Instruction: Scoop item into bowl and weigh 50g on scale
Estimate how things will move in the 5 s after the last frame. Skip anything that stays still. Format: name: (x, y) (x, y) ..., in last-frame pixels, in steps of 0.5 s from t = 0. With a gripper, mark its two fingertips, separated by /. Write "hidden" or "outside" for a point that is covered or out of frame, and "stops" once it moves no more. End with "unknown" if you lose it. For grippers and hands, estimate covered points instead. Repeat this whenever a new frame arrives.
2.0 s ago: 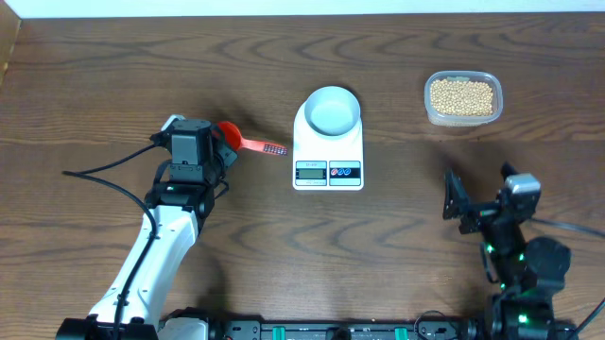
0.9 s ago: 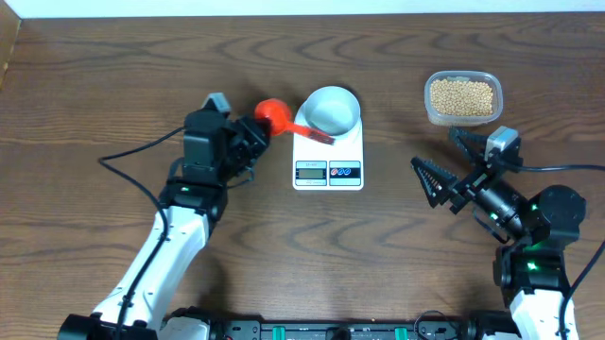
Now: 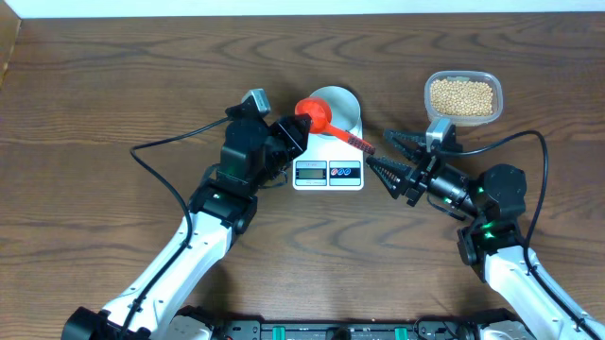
red measuring scoop: (331, 125) (340, 127) (347, 131) (357, 128) (369, 122) (381, 116) (402, 118) (432, 109) (446, 95) (449, 87) (450, 83)
robot's left gripper: (308, 117)/(308, 116) (318, 119)/(319, 118) (326, 123)/(327, 122) (326, 123)/(327, 122) (321, 125)/(333, 119) (318, 128)/(333, 124) (307, 136)/(331, 133) (295, 135)/(322, 130) (295, 147)/(315, 146) (309, 145)/(310, 145) (313, 149)/(314, 149)
robot's right gripper: (369, 158)/(384, 136) (364, 155)/(372, 143) (366, 150)/(366, 149) (366, 150)/(366, 150) (373, 140)/(373, 140) (391, 130)/(391, 130) (409, 125)/(409, 125) (444, 123)/(444, 123) (462, 103)/(462, 103) (460, 97)/(460, 97) (460, 96)/(460, 96)

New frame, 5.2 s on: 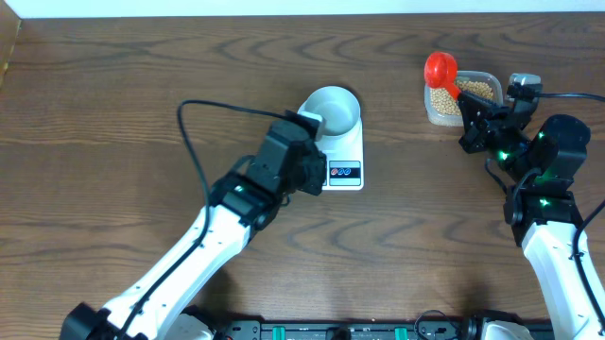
red measuring scoop: (450, 83) (450, 83) (450, 83) (443, 94) (440, 101) stops
robot's left gripper: (322, 155)/(323, 155) (343, 156)/(344, 157) (342, 163)/(343, 164) (340, 159)/(341, 160) (340, 159)/(341, 160) (338, 164)/(339, 164) (339, 164)/(340, 164) (336, 165)/(338, 165) stops
robot's right gripper: (461, 96)/(461, 96) (460, 96)/(460, 96) (460, 96)/(460, 96) (458, 102)/(458, 102) (448, 112)/(448, 112) stops

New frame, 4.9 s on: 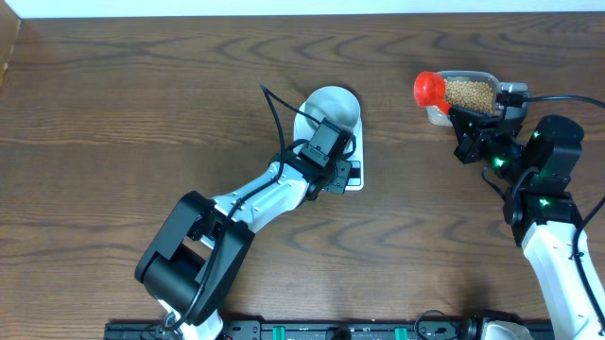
red measuring scoop: (441, 100) (443, 98) (444, 95) (455, 88) (479, 73) (488, 59) (495, 49) (501, 43) stops
robot's left gripper: (337, 169)/(338, 170) (337, 170)/(338, 170) (337, 171)/(339, 171) (335, 170)/(336, 170) (336, 167)/(338, 168) (306, 196)/(307, 196) (290, 206)/(291, 207) (277, 196)/(292, 209) (249, 166)/(282, 185) (251, 160)/(287, 185) (269, 172)/(292, 209)
robot's right gripper: (451, 110)/(451, 110) (451, 110)/(451, 110) (452, 107)/(452, 107) (462, 100)/(462, 100) (487, 85)/(487, 85) (492, 73)/(492, 73) (500, 66)/(500, 66) (507, 58)/(507, 58) stops

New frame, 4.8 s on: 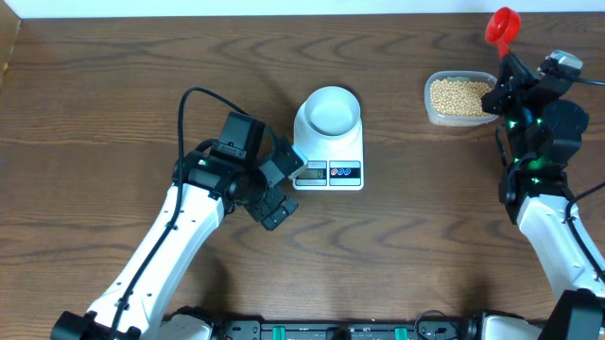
red measuring scoop: (504, 40) (499, 40) (493, 40) (486, 42) (478, 46) (470, 50) (465, 53) (465, 54) (463, 59) (460, 61) (451, 72)
robot's left gripper: (266, 176)/(292, 211) (265, 164)/(290, 200) (262, 158)/(288, 193) (268, 158)/(292, 193) (269, 158)/(292, 194) (270, 158)/(292, 194) (270, 157)/(292, 194) (270, 155)/(292, 193) stops
robot's right gripper: (508, 57)/(508, 57) (503, 57)/(503, 57) (498, 58)/(498, 58) (490, 59)/(490, 59) (476, 69)/(476, 69) (475, 69)/(475, 69) (475, 69)/(475, 69) (474, 71)/(474, 71) (473, 73)/(473, 73) (471, 75)/(471, 75) (457, 91)/(457, 91)

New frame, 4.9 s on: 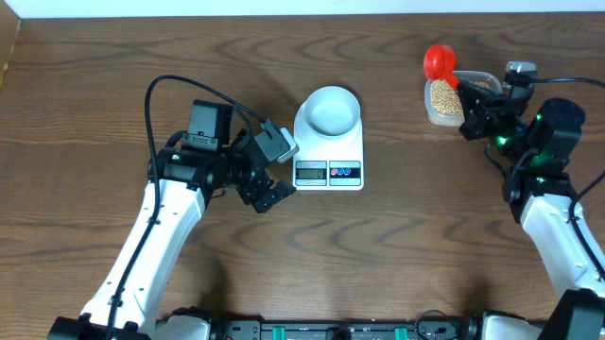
red measuring scoop: (449, 73) (459, 71) (466, 70) (479, 73) (495, 79) (498, 85) (485, 92) (476, 94) (472, 96) (470, 98) (468, 101)
robot's right gripper: (459, 87)/(459, 87) (470, 80)/(470, 80) (476, 80)/(476, 80) (477, 89)/(477, 89) (498, 86)/(498, 86) (502, 96)/(502, 96) (486, 99)/(486, 99) (473, 104)/(473, 104) (467, 107)/(467, 107) (465, 109)/(465, 109) (463, 110)/(463, 110)

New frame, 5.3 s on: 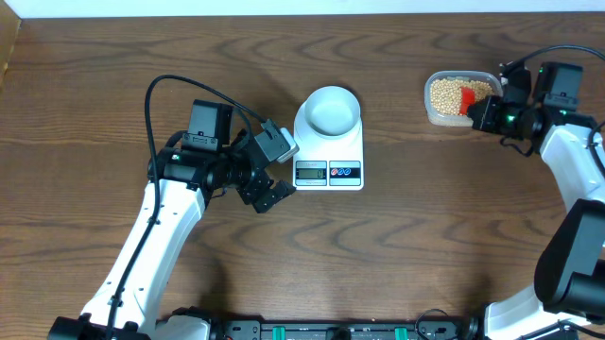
red measuring scoop: (471, 103) (470, 104) (472, 105) (476, 107) (473, 106) (468, 105) (467, 105) (472, 107) (482, 105) (481, 103) (485, 100)
robot's right gripper: (470, 109)/(470, 109) (474, 110)/(474, 110) (477, 113)/(477, 113) (485, 115)/(485, 115) (480, 113)/(480, 113) (483, 113)/(483, 113) (471, 114)/(471, 114) (481, 115)/(481, 115) (495, 113)/(495, 113) (499, 113)/(499, 113) (504, 111)/(504, 111)

